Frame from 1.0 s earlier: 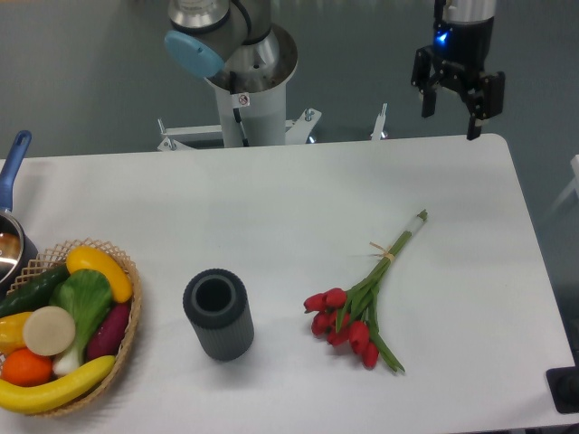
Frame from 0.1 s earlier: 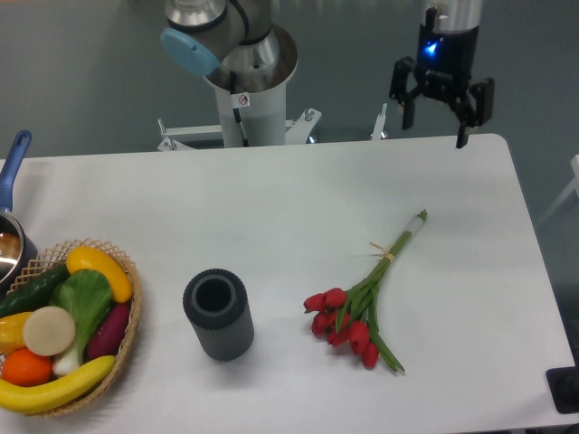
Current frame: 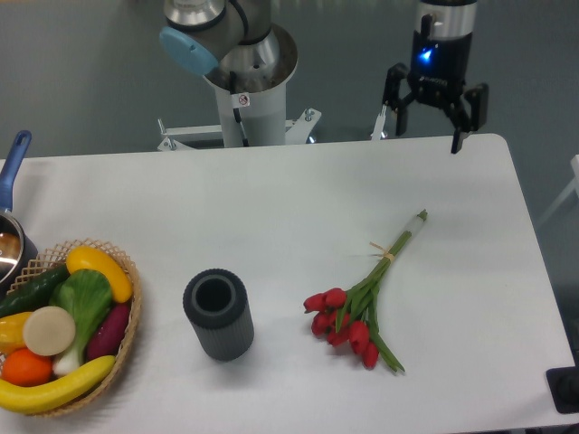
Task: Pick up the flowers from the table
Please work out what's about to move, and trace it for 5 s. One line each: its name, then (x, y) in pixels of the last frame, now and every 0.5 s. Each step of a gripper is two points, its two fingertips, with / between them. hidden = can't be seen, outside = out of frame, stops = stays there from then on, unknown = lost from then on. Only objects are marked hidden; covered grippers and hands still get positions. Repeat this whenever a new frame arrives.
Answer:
gripper: (454, 150)/(403, 134) (420, 186)/(367, 170) (407, 226)/(358, 208) (402, 256)/(356, 234) (398, 286)/(354, 264) (389, 300)/(346, 276) (382, 298)/(341, 274) (379, 300)/(338, 276) (378, 302)/(339, 279) (372, 300)/(346, 285) (367, 298)/(350, 288)

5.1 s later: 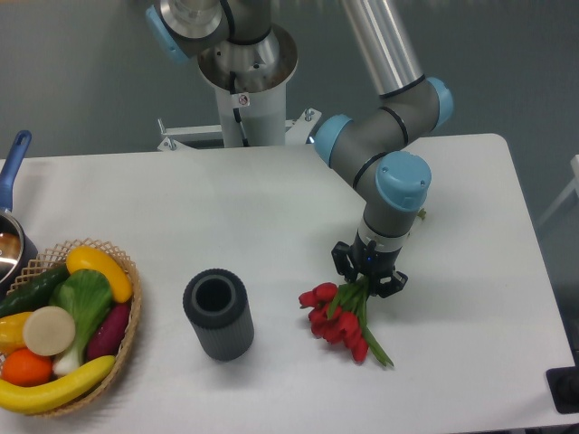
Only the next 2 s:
bunch of red tulips: (354, 302) (357, 298) (347, 280) (344, 238) (342, 204)
gripper: (368, 298)/(350, 288) (376, 296)/(358, 287) (368, 281)/(346, 273) (350, 242)/(324, 231) (354, 228)/(327, 216)

